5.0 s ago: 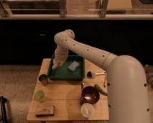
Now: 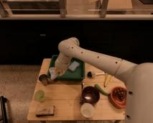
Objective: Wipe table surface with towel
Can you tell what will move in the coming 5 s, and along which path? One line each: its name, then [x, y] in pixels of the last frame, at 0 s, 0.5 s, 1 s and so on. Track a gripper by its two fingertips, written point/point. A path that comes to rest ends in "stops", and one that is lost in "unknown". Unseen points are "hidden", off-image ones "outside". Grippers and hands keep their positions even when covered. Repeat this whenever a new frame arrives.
small gray towel: [53, 73] [53, 75] [53, 77] [53, 79] [53, 81] [53, 83] [53, 85] [53, 87] [53, 89] [53, 91] [53, 93]
robot's right gripper: [57, 74]/[56, 74] [58, 76]/[56, 75] [56, 77]/[55, 76] [55, 78]/[54, 78] [55, 81]/[54, 80] [56, 83]/[55, 82] [56, 85]/[55, 85] [56, 88]/[55, 87] [56, 90]/[55, 89] [57, 92]/[56, 91] [56, 93]/[55, 92]

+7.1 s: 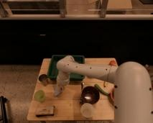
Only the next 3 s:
small gray towel: [58, 90] [55, 97] [61, 98] [62, 95] [56, 93] [53, 94] [56, 99]
robot's right gripper: [60, 90]/[59, 90] [57, 97]/[56, 97] [66, 99]/[65, 99] [69, 94]/[68, 93] [60, 89]/[59, 89] [56, 93]/[55, 93] [61, 98]/[60, 98]

